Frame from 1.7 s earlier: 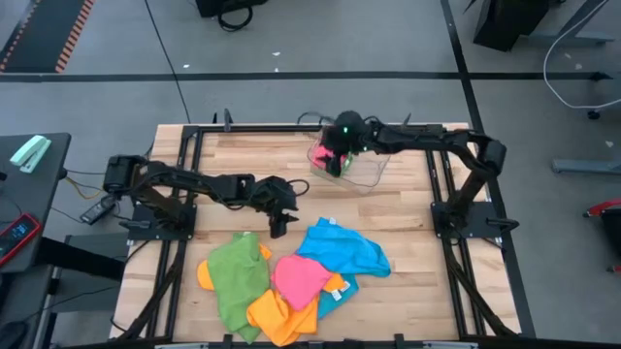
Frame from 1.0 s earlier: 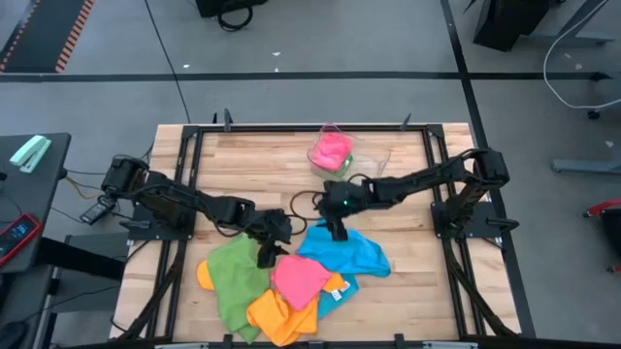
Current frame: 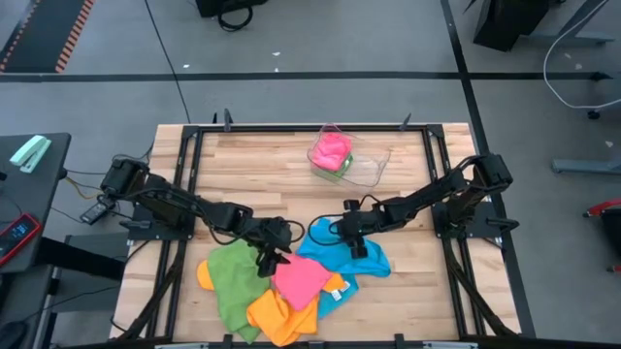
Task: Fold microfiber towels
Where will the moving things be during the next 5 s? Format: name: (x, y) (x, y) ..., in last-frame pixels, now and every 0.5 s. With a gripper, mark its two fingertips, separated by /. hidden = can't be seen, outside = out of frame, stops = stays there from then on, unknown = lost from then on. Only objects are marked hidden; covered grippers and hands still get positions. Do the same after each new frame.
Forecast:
blue microfiber towel: (343, 249) (334, 231) (326, 213) (324, 209) (323, 208) (323, 208) (323, 208) (323, 214) (322, 222) (317, 225) (301, 223)
robot's left gripper: (291, 255)/(290, 264) (292, 249)/(292, 259) (289, 240)/(289, 250) (283, 229)/(285, 239) (286, 209)/(292, 225) (292, 202)/(299, 219) (291, 197)/(298, 210) (302, 224)/(302, 224) (308, 240)/(308, 241) (288, 241)/(288, 242) (266, 242)/(267, 243)
robot's right gripper: (340, 239)/(338, 228) (328, 222)/(327, 222) (321, 196)/(321, 196) (320, 191)/(320, 190) (320, 192)/(320, 191) (319, 193)/(319, 193) (320, 196)/(320, 196) (329, 210)/(328, 208) (331, 211)/(330, 205) (326, 199)/(325, 189) (330, 227)/(325, 217)

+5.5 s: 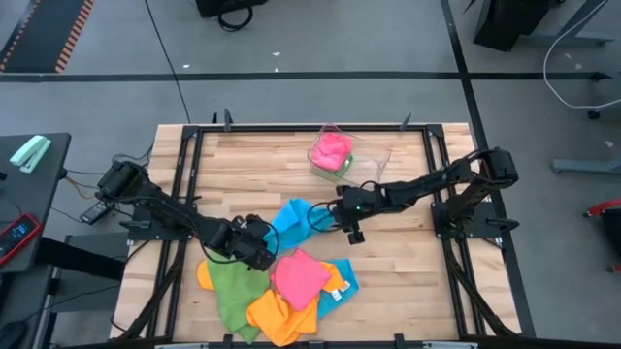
blue microfiber towel: (300, 223) (299, 223) (299, 223) (298, 223) (297, 223) (296, 223) (294, 223) (290, 221) (284, 219) (281, 218) (279, 217)
robot's left gripper: (264, 241)/(267, 244) (267, 237)/(272, 245) (268, 233)/(273, 242) (275, 222)/(282, 233) (287, 212)/(294, 224) (289, 211)/(296, 224) (288, 215)/(288, 216) (261, 205)/(262, 206) (245, 198)/(246, 199) (233, 196)/(238, 205) (232, 198)/(237, 208)
robot's right gripper: (332, 227)/(330, 217) (334, 227)/(332, 218) (334, 222)/(332, 217) (333, 222)/(333, 220) (333, 222)/(333, 220) (333, 222)/(332, 220) (333, 222)/(332, 220) (333, 222)/(332, 220) (333, 222)/(332, 220) (329, 219)/(329, 217) (328, 210)/(328, 208)

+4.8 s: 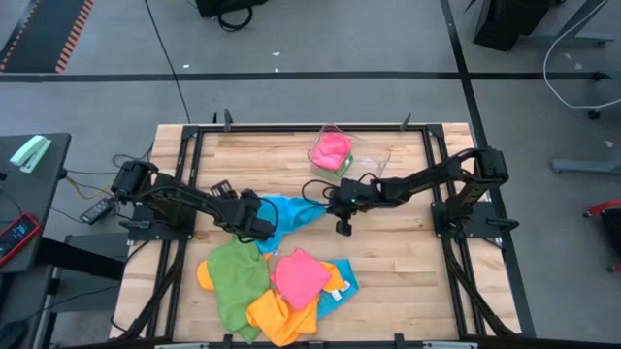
robot's left gripper: (230, 198)/(235, 207) (234, 201)/(242, 216) (241, 221)/(246, 238) (254, 221)/(258, 239) (264, 206)/(269, 222) (268, 193)/(272, 209) (262, 184)/(268, 199) (268, 194)/(272, 210) (268, 194)/(272, 210) (268, 191)/(271, 207) (272, 192)/(276, 208)
robot's right gripper: (327, 212)/(327, 210) (328, 210)/(328, 208) (328, 212)/(328, 210) (328, 212)/(328, 210) (328, 212)/(328, 210) (328, 215)/(328, 213) (321, 211)/(321, 207) (317, 208)/(317, 197) (319, 202)/(319, 198) (307, 207)/(307, 207) (313, 199)/(314, 196)

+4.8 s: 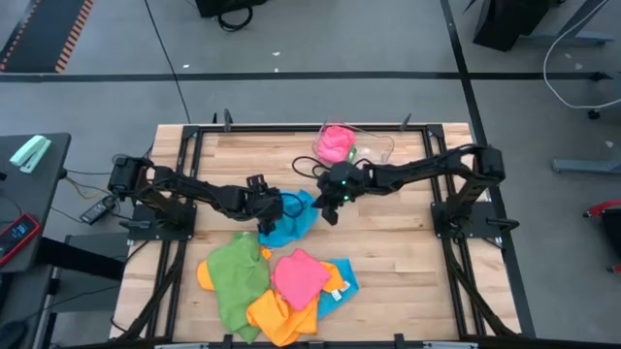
blue microfiber towel: (287, 216) (290, 216) (282, 205) (280, 204) (278, 203) (280, 203) stops
robot's right gripper: (312, 205)/(312, 204) (320, 194)/(323, 188) (321, 218)/(320, 208) (303, 204)/(305, 194) (295, 192)/(297, 185) (314, 195)/(316, 188) (306, 198)/(308, 189) (304, 193)/(304, 192) (300, 202)/(300, 199) (303, 214)/(303, 201) (309, 211)/(309, 197)

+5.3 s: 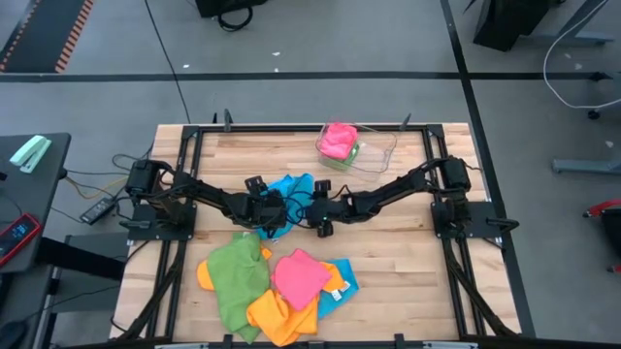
blue microfiber towel: (283, 205) (283, 204) (283, 204) (282, 205) (286, 214) (291, 223) stops
robot's left gripper: (267, 189)/(272, 204) (267, 189)/(272, 204) (267, 189)/(273, 204) (267, 189)/(273, 204) (270, 203)/(271, 219) (274, 216)/(273, 232) (270, 215)/(268, 231) (269, 214)/(268, 230) (271, 213)/(270, 229) (271, 213)/(270, 229) (268, 209)/(268, 224)
robot's right gripper: (310, 211)/(309, 197) (305, 199)/(303, 186) (308, 199)/(307, 191) (310, 193)/(310, 193) (321, 217)/(321, 217) (318, 235)/(317, 233) (335, 238)/(331, 230) (300, 207)/(297, 196) (294, 209)/(291, 197) (295, 209)/(293, 203) (295, 201)/(295, 198)

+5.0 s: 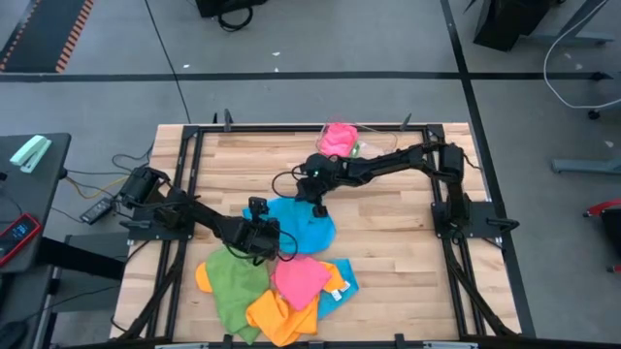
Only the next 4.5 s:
robot's left gripper: (268, 209)/(268, 224) (267, 205)/(268, 220) (268, 205)/(268, 221) (267, 205)/(268, 221) (266, 204)/(267, 220) (265, 203)/(265, 219) (258, 193)/(256, 207) (256, 191)/(254, 207) (263, 193)/(266, 209) (261, 195)/(264, 211)
robot's right gripper: (295, 201)/(295, 198) (298, 199)/(297, 195) (295, 207)/(293, 200) (296, 203)/(296, 201) (304, 209)/(304, 209) (306, 227)/(306, 227) (322, 231)/(322, 231) (324, 242)/(324, 241) (334, 249)/(332, 244) (338, 220)/(339, 210)

